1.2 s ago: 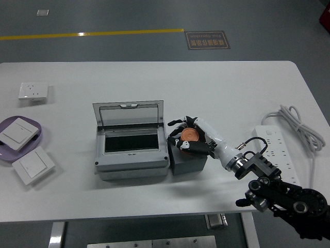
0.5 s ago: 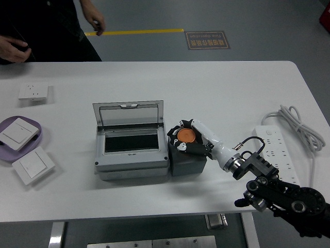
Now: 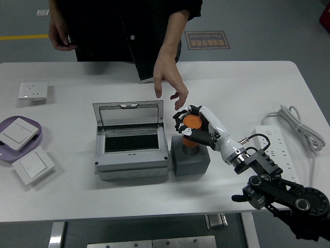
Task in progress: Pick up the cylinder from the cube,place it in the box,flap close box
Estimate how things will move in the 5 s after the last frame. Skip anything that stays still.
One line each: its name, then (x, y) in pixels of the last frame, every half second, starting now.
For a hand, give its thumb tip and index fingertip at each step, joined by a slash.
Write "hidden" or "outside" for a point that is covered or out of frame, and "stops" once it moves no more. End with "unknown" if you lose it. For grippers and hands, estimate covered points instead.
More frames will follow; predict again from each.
orange cylinder: (191, 131) (162, 122) (139, 125) (148, 127) (149, 130) (152, 137) (152, 139) (132, 143) (125, 146) stops
black and white robot hand: (176, 127)/(174, 118) (146, 120)/(138, 111) (116, 129)/(107, 122) (127, 131)/(123, 127) (128, 135)/(123, 131) (131, 145)/(125, 139) (131, 148)/(123, 139) (113, 147)/(118, 133) (109, 115)/(115, 110) (116, 90)/(120, 93) (124, 94)/(129, 101)
human hand on the left: (68, 44)/(76, 47) (101, 72)/(100, 83) (112, 102)/(97, 129) stops
human hand on the right: (158, 97)/(176, 109) (156, 98)/(174, 112) (150, 101)/(168, 119) (150, 101)/(168, 120) (150, 101)/(168, 120) (150, 102)/(167, 122) (150, 102)/(167, 122) (150, 102)/(167, 123) (150, 102)/(167, 125) stops

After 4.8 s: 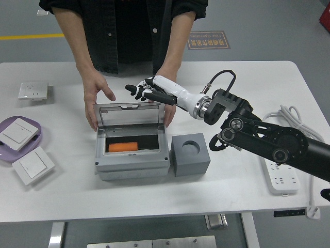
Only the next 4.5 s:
transparent hinged box lid: (129, 115) (129, 122) (131, 140) stops
black and white robot hand: (126, 87)/(131, 94) (121, 105)/(126, 112) (124, 125)/(126, 137) (160, 85)/(161, 92) (223, 77)/(227, 81) (262, 68)/(266, 70) (260, 67)/(261, 66) (261, 63)/(253, 60) (269, 58)/(250, 61) (262, 84)/(244, 71)
human hand on the left: (114, 100)/(97, 128) (114, 101)/(97, 129) (102, 79)/(97, 103) outside outside outside outside outside outside outside
human hand on the right: (151, 102)/(167, 126) (153, 100)/(167, 127) (154, 95)/(166, 109) (75, 51)/(86, 51) outside outside outside outside outside outside

